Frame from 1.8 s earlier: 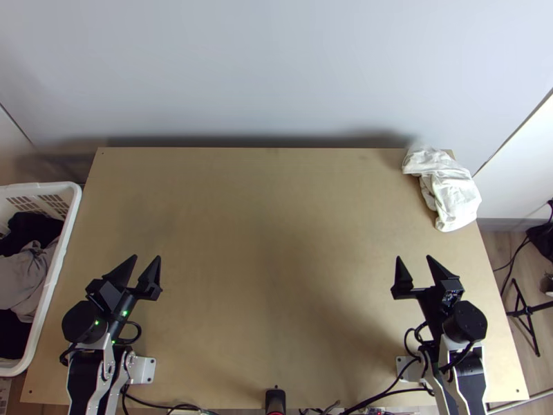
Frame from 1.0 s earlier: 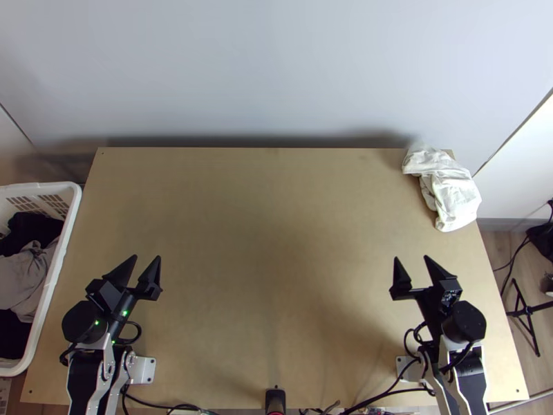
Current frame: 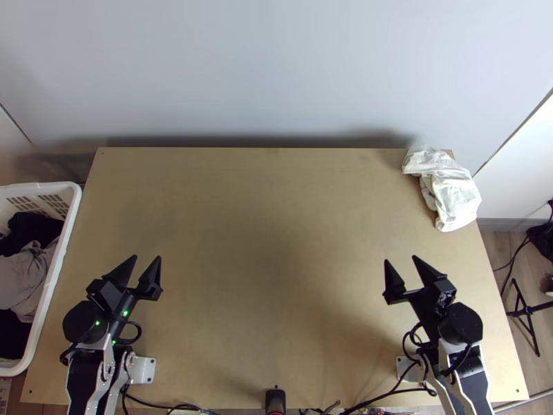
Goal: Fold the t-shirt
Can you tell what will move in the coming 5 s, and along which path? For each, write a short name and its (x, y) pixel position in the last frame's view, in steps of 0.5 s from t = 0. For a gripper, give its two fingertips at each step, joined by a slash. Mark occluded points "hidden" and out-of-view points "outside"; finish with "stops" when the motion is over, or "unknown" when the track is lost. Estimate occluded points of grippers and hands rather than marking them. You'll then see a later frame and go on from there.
robot's left gripper: (140, 258)/(164, 259) (133, 257)/(159, 257) (135, 255)/(162, 257) (130, 244)/(157, 244) (110, 206)/(139, 200) (90, 142)/(121, 133) (97, 120)/(127, 109) (99, 126)/(128, 115) (49, 134)/(77, 119) (12, 167)/(37, 148) outside/(21, 201)
robot's right gripper: (383, 260)/(413, 255) (391, 256)/(422, 253) (398, 253)/(430, 251) (403, 233)/(438, 231) (409, 177)/(446, 177) (405, 117)/(446, 115) (401, 90)/(439, 93) (397, 91)/(433, 95) (392, 100)/(427, 103) (384, 115)/(419, 115) (380, 120)/(415, 118)

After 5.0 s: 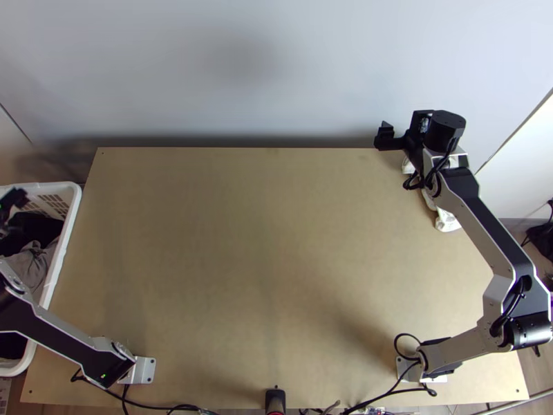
grey t-shirt: (22, 278) (22, 278) (22, 278) (22, 278) (22, 278) (22, 278) (24, 275) (26, 271) (29, 265) (32, 261) (48, 255)
black garment: (29, 232) (29, 232) (29, 232) (29, 232) (29, 232) (29, 232) (29, 231) (28, 231) (26, 230) (30, 227) (45, 222)
robot's left gripper: outside/(21, 201) (4, 262)/(26, 242) (17, 266)/(37, 248) (17, 257)/(37, 240) (26, 249)/(46, 233) (35, 240)/(36, 239) (27, 242)/(28, 241) (27, 243)/(27, 242) (25, 242)/(26, 242) (26, 217)/(26, 217) (80, 209)/(81, 208)
robot's right gripper: (380, 120)/(415, 118) (381, 121)/(416, 119) (383, 129)/(419, 126) (386, 139)/(421, 136) (387, 143)/(423, 140) (390, 146)/(425, 142) (390, 148)/(425, 144) (385, 149)/(420, 145) (382, 151)/(416, 147) (378, 153)/(412, 149) (378, 154)/(412, 150)

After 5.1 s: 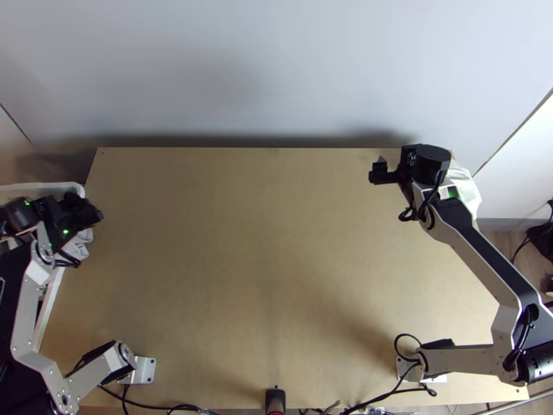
grey t-shirt: (54, 252) (43, 245) (45, 239) (45, 239) (45, 239) (45, 239) (67, 236) (90, 232) (124, 234) (180, 247) (238, 251)
black garment: (50, 221) (39, 225) stops
robot's left gripper: (84, 212)/(94, 209) (76, 221)/(104, 212) (33, 238)/(61, 224) (18, 245)/(42, 228) (35, 241)/(55, 224) (51, 224)/(52, 224) (30, 192)/(30, 192) (86, 169)/(86, 169) (184, 198)/(184, 198) (260, 216)/(260, 216) (331, 226)/(331, 226)
robot's right gripper: (378, 155)/(412, 151) (377, 159)/(411, 155) (375, 160)/(409, 155) (374, 160)/(408, 155) (372, 159)/(405, 154) (371, 157)/(404, 152) (370, 158)/(403, 152) (372, 157)/(406, 152) (377, 160)/(411, 156) (384, 176)/(419, 174) (408, 173)/(444, 176)

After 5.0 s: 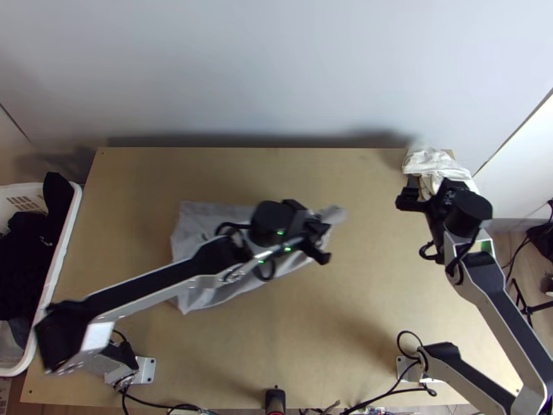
grey t-shirt: (238, 251) (257, 254) (278, 257) stops
robot's left gripper: (331, 226)/(331, 226) (359, 241)/(359, 241) (381, 254)/(381, 254) (359, 233)/(385, 242) (301, 180)/(329, 187) (234, 184)/(262, 189) (183, 195)/(212, 197) (151, 217)/(180, 216) (131, 233)/(160, 228) (122, 246)/(151, 240) (117, 251)/(146, 244)
robot's right gripper: (408, 173)/(444, 176) (442, 164)/(479, 174) (454, 163)/(492, 176) (457, 168)/(494, 182) (442, 179)/(478, 192) (411, 217)/(446, 225) (373, 240)/(404, 241) (335, 238)/(364, 233) (283, 247)/(311, 235) (242, 259)/(269, 241) (214, 252)/(240, 234)

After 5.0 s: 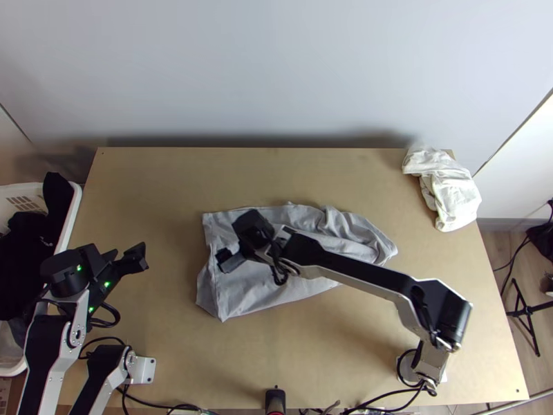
grey t-shirt: (281, 258) (281, 258) (281, 258) (276, 253) (251, 232) (238, 197) (239, 147) (260, 151) (284, 164) (305, 186) (307, 201)
robot's left gripper: (117, 251)/(146, 244) (112, 252)/(141, 244) (106, 252)/(135, 244) (105, 252)/(134, 244) (109, 249)/(137, 241) (117, 242)/(144, 235) (121, 239)/(148, 233) (120, 236)/(147, 230) (120, 236)/(147, 229) (122, 234)/(149, 228) (125, 230)/(152, 225)
robot's right gripper: (214, 252)/(240, 234) (199, 248)/(226, 231) (195, 252)/(220, 233) (214, 243)/(218, 240) (191, 189)/(193, 188) (180, 94)/(183, 93) (254, 6)/(256, 6) (285, 8)/(287, 8) (309, 51)/(310, 51) (371, 89)/(372, 89) (387, 148)/(388, 148)

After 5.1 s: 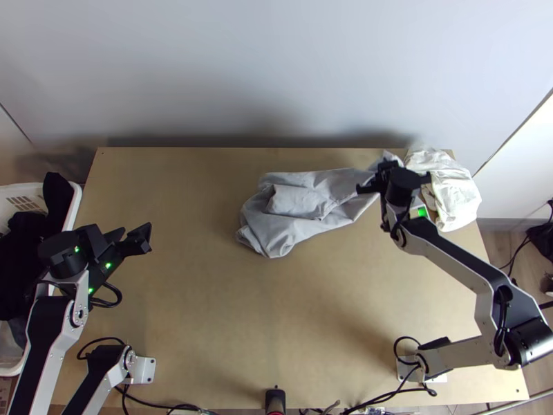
grey t-shirt: (308, 204) (311, 206) (311, 206) (311, 206) (311, 206) (311, 206) (300, 201) (283, 180) (294, 158) (299, 151) (300, 147)
robot's left gripper: (125, 229)/(152, 224) (134, 229)/(161, 226) (152, 232)/(178, 232) (144, 237)/(171, 234) (146, 237)/(172, 234) (147, 235)/(173, 233) (158, 232)/(184, 233) (212, 223)/(237, 232) (275, 219)/(300, 231) (313, 247)/(338, 266) (304, 248)/(328, 266)
robot's right gripper: (389, 158)/(389, 157) (368, 196)/(398, 185) (323, 205)/(354, 192) (277, 201)/(304, 186) (260, 200)/(286, 186) (279, 191)/(280, 191) (259, 129)/(259, 129) (257, 78)/(258, 78) (278, 29)/(279, 29) (304, 13)/(305, 12) (311, 9)/(312, 9)

